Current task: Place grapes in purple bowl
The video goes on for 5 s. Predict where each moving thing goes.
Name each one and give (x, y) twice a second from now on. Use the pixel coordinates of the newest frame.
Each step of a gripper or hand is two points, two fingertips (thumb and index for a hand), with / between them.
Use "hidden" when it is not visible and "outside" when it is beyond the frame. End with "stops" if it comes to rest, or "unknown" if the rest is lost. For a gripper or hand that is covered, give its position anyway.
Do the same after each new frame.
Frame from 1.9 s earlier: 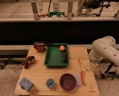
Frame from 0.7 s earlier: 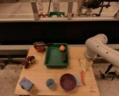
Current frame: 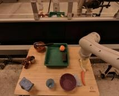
human hand: outside outside outside outside outside outside outside outside outside (52, 9)/(51, 9) (45, 14)/(43, 14)
robot's right gripper: (84, 65)/(79, 53) (81, 63)/(75, 51) (76, 61)/(70, 50) (74, 59)/(67, 48) (74, 57)/(68, 48) (76, 57)/(69, 46) (73, 55)/(67, 45) (70, 55)/(64, 44) (69, 53)/(64, 44) (68, 52)/(62, 42) (63, 52)/(57, 42)

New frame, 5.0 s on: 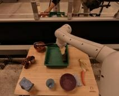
human hand: (45, 14)/(43, 14) (47, 12)/(43, 11) (55, 17)/(53, 17) (53, 17)/(50, 17) (51, 17)/(48, 17) (48, 16)/(46, 17) (47, 16)/(44, 17) (47, 16)/(45, 17) (48, 16)/(45, 16) (48, 16)/(46, 16) (52, 11)/(50, 11)
robot's right gripper: (63, 52)/(57, 42) (58, 54)/(50, 44) (50, 55)/(41, 46) (42, 56)/(31, 49) (37, 58)/(26, 52) (33, 59)/(21, 53) (28, 61)/(16, 56) (27, 62)/(15, 57) (24, 60)/(19, 58) (23, 58)/(21, 58) (27, 60)/(19, 56)

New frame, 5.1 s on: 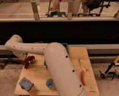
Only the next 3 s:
human hand: (52, 10)/(51, 10) (66, 7)/(64, 7) (73, 4)/(72, 4) outside outside outside outside
robot's right gripper: (28, 60)/(18, 56) (28, 61)/(18, 56) (29, 61)/(19, 56) (30, 62)/(20, 58) (27, 61)/(23, 59) (25, 60)/(25, 60) (26, 60)/(25, 59)

